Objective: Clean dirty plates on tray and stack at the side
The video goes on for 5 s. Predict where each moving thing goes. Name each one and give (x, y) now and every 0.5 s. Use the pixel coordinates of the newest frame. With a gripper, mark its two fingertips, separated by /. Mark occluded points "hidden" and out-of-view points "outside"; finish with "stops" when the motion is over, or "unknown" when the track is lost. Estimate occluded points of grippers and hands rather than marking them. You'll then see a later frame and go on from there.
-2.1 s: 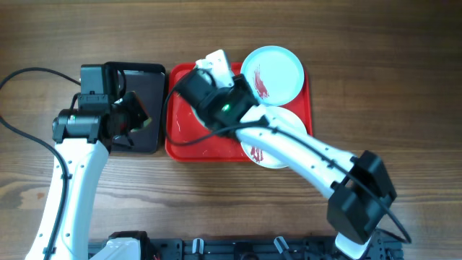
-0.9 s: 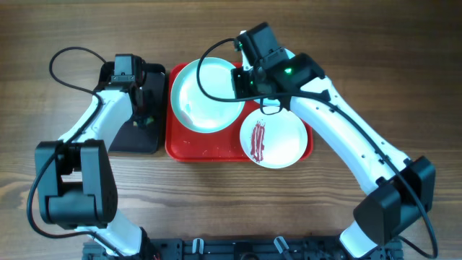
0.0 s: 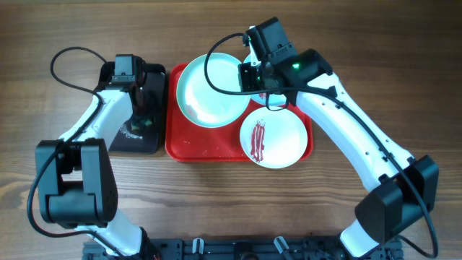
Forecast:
pale green plate: (214, 90) (213, 91) (220, 87) (238, 82) (269, 77) (333, 71) (314, 60) (281, 47) (248, 40) (257, 66) (306, 77)
robot's left gripper: (128, 114)/(154, 108) (117, 101)/(152, 93) (119, 91)/(155, 81) (132, 92)/(165, 78) (138, 93)/(169, 77) (143, 94)/(174, 79) (140, 91)/(171, 76) (121, 85)/(151, 66) (121, 85)/(151, 66) (122, 89)/(152, 70) (123, 93)/(153, 73)
robot's right gripper: (248, 78)/(248, 78) (247, 78)/(247, 78) (247, 80)/(248, 80) (271, 74)/(271, 74) (300, 71)/(300, 71) (383, 75)/(383, 75) (321, 60)/(321, 60) (269, 44)/(269, 44) (268, 46)/(268, 46) (282, 64)/(282, 64) (374, 71)/(374, 71)

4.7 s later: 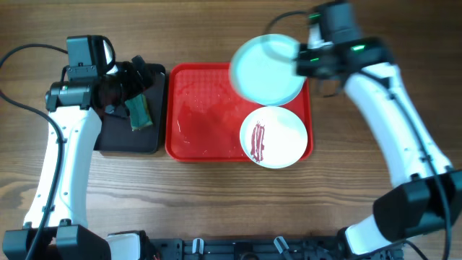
pale green plate: (268, 69) (325, 81) (346, 92) (346, 99) (346, 103) stops
white plate with red smear: (274, 137) (274, 137) (274, 137) (274, 137) (274, 137) (274, 137) (272, 137) (241, 134) (218, 128) (215, 125) (215, 123)
robot's left gripper: (122, 92)/(152, 72) (128, 93)/(158, 74) (141, 92)/(171, 76) (144, 91)/(176, 76) (144, 91)/(176, 77) (144, 91)/(176, 77) (144, 91)/(176, 77) (144, 91)/(176, 77) (144, 94)/(176, 79) (147, 104)/(177, 90) (176, 108)/(183, 106)
robot's right gripper: (309, 63)/(309, 63) (383, 85)/(384, 86) (380, 104)/(380, 104) (370, 99)/(379, 105) (317, 117)/(326, 120) (302, 134)/(310, 136) (305, 139)/(308, 139) (275, 141)/(275, 141) (247, 131)/(248, 131) (242, 130)/(246, 131) (246, 125)/(246, 125)

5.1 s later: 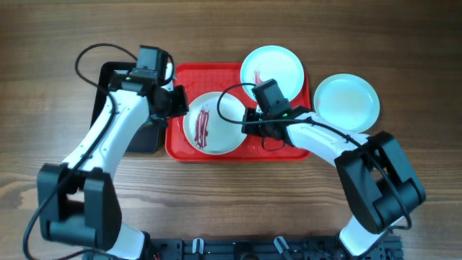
robot's left gripper: (177, 109)/(188, 107) (133, 105)/(158, 94) (131, 107)/(152, 100) (130, 109)/(148, 104) (128, 107)/(148, 102) (132, 108)/(145, 105) (133, 108)/(146, 105) (135, 106)/(149, 102) (135, 109)/(151, 104) (142, 111)/(145, 110) (142, 105)/(142, 105)

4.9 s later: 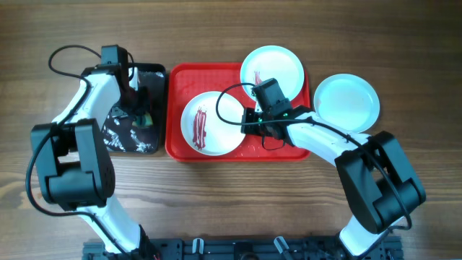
white plate with red smear: (213, 123) (213, 123) (212, 124) (212, 125) (212, 127) (211, 129) (212, 118) (211, 114) (209, 117) (206, 122) (205, 124)
green and yellow sponge: (143, 118) (142, 105) (154, 94) (192, 116) (202, 127) (208, 142) (206, 132) (209, 125) (207, 109) (201, 112) (202, 118)
robot's left gripper: (143, 111)/(143, 111) (137, 91)/(137, 91) (154, 91)/(154, 91) (196, 111)/(196, 111) (204, 125)/(204, 125) (212, 143)/(213, 143) (201, 123)/(202, 123) (211, 120)/(211, 120) (210, 104)/(211, 104) (195, 107)/(195, 107) (217, 119)/(217, 119)

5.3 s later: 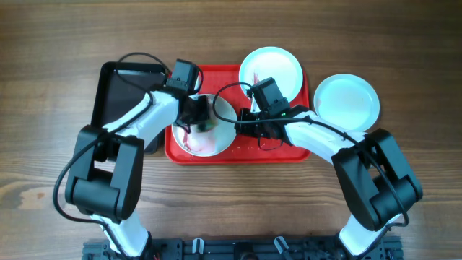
green and yellow sponge: (204, 121) (199, 135) (196, 136) (191, 135) (203, 139) (210, 123) (207, 122) (207, 127) (207, 123) (206, 125) (204, 128)
robot's left gripper: (199, 117)/(199, 117) (185, 133)/(185, 133) (208, 126)/(208, 126) (185, 134)/(185, 134) (203, 139)/(204, 139) (203, 113)/(203, 113) (206, 128)/(206, 128) (199, 119)/(199, 119) (217, 128)/(217, 128) (201, 122)/(201, 122) (204, 121)/(204, 121)

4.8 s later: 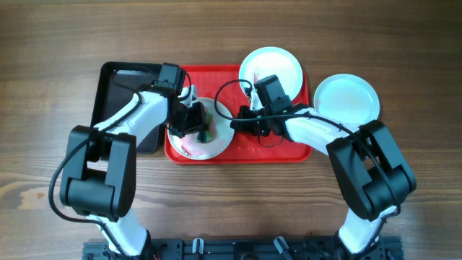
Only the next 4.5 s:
green and yellow sponge: (205, 129) (203, 126) (204, 127) (205, 125) (207, 123) (210, 127) (208, 129) (205, 130) (199, 124) (189, 107)
robot's left gripper: (206, 128)/(206, 128) (202, 124)/(202, 124) (204, 122)/(204, 122) (206, 125)/(206, 125) (200, 122)/(200, 122) (210, 131)/(210, 131) (198, 108)/(198, 108) (181, 128)/(181, 128) (209, 127)/(209, 127) (192, 103)/(192, 103)

